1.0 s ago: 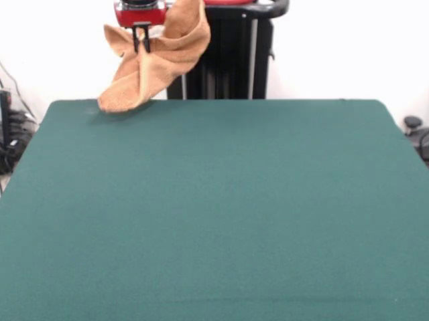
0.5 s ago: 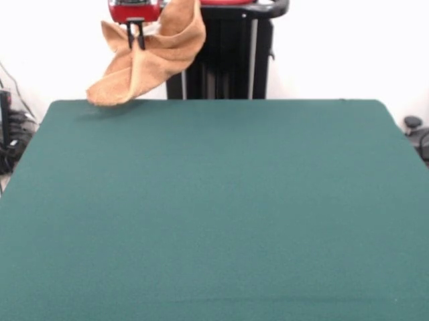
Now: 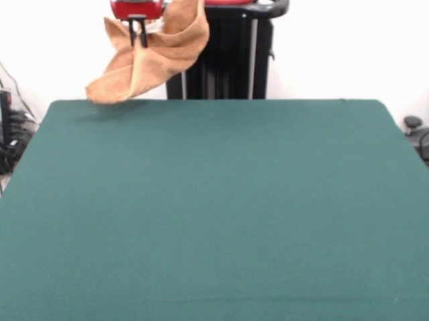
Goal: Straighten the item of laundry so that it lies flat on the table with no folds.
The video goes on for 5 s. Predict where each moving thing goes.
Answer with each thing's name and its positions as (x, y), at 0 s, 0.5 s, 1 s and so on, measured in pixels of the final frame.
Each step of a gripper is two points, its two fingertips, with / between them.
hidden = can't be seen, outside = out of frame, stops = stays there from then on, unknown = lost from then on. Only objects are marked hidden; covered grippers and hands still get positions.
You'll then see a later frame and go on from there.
orange towel: (152, 51) (168, 56) (177, 67) (182, 77) (182, 83) (181, 89) (180, 98) (176, 106) (174, 114) (172, 120) (170, 125)
gripper: (142, 50)/(141, 50) (157, 53)/(157, 53) (167, 65)/(167, 65) (174, 81)/(173, 81) (174, 87)/(174, 87) (172, 91)/(171, 91) (172, 104)/(171, 104) (169, 112)/(169, 112) (168, 117)/(168, 117) (167, 124)/(166, 124) (167, 129)/(167, 129)

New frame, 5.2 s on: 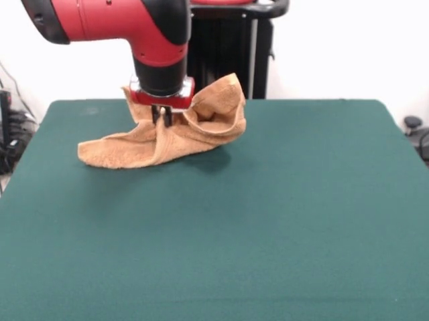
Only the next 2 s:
orange towel: (170, 127) (164, 114) (157, 121) (161, 154) (164, 166)
gripper: (165, 127)/(165, 127) (159, 109)/(158, 109) (154, 98)/(153, 98) (160, 174)/(159, 174) (158, 176)/(158, 176)

